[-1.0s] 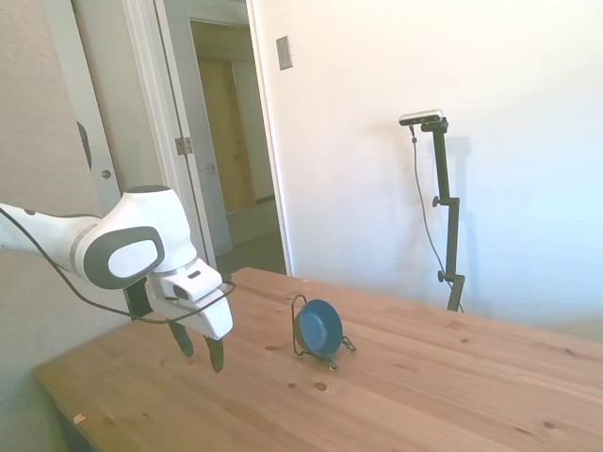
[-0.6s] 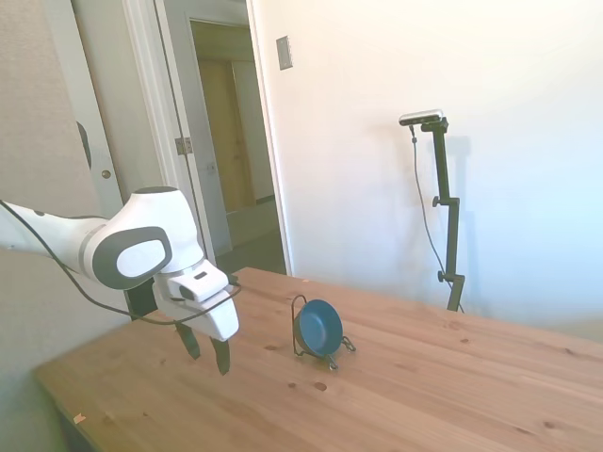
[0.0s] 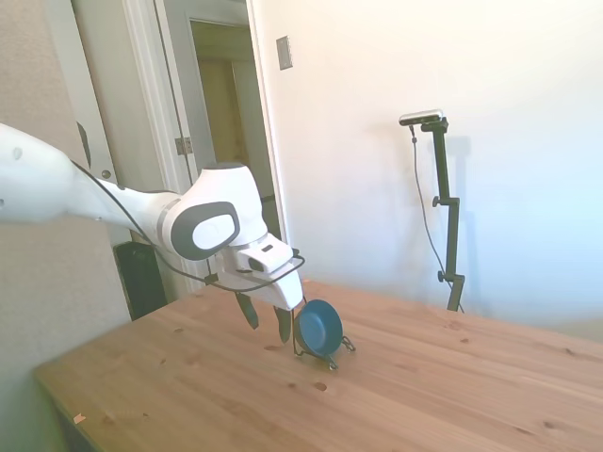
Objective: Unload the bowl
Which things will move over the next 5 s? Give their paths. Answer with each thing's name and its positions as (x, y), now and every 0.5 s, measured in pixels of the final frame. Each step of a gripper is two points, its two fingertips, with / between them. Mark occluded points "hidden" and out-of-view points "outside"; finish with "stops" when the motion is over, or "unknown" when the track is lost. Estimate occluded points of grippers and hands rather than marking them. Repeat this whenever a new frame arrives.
blue bowl: (318, 328) (318, 328) (318, 328) (318, 328) (318, 328) (318, 328) (318, 328) (320, 329) (325, 324) (327, 318) (305, 320)
gripper: (285, 338)/(258, 325) (308, 324)/(274, 318) (311, 325)/(276, 323) (309, 329)/(273, 327) (315, 331)/(279, 328) (318, 329)/(283, 326) (314, 329)/(288, 326) (307, 329)/(294, 327) (297, 326)/(297, 326) (304, 313)/(304, 313) (277, 321)/(277, 321)

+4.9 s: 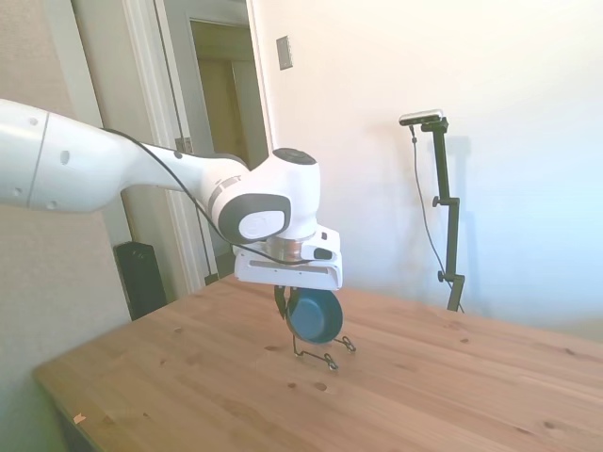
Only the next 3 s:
blue bowl: (314, 315) (272, 344) (264, 378) (260, 385) (258, 390) stops
gripper: (286, 316)/(286, 316) (246, 347)/(246, 347) (236, 383)/(236, 383) (234, 390)/(234, 390) (234, 391)/(234, 391) (244, 382)/(230, 382) (249, 361)/(224, 360)

